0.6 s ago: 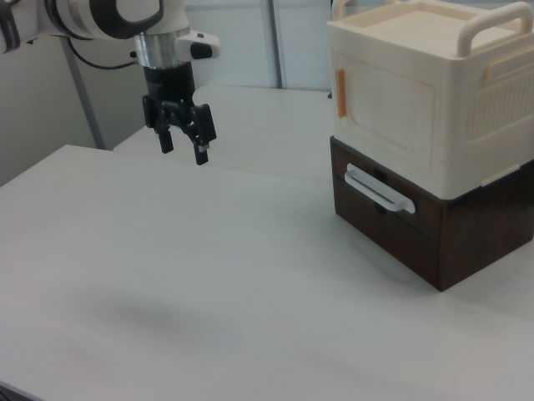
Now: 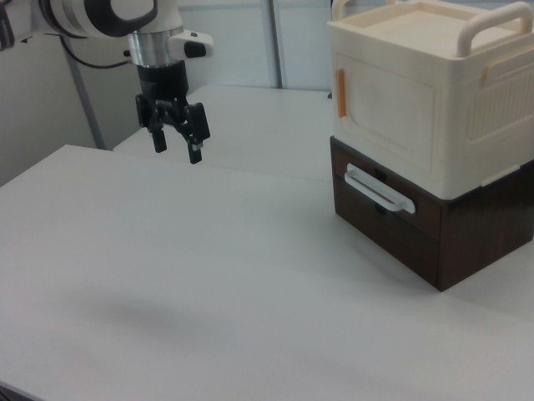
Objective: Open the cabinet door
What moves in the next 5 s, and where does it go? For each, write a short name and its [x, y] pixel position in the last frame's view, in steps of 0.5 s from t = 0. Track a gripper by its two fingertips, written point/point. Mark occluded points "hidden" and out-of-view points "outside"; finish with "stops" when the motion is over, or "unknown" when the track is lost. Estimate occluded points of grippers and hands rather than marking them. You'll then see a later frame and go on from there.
gripper: [196, 162]/[164, 152] [196, 162]/[164, 152] [207, 153]/[175, 143] [249, 112]/[219, 104] [309, 77]/[278, 71] [339, 88]/[309, 81] [346, 85]/[317, 77] [350, 80]/[321, 73] [357, 89]/[334, 83] [356, 88]/[338, 84] [351, 88]/[339, 86]

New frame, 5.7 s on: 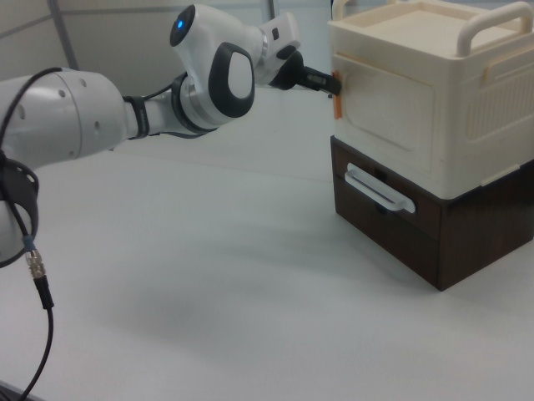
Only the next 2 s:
cream cabinet door with orange handle: [382, 114] [373, 117] [366, 120] [365, 121] [363, 123]
gripper: [340, 91]/[335, 89] [318, 104]/[313, 102] [258, 163]/[237, 154] [224, 166]/[189, 155] [213, 157]/[176, 147]

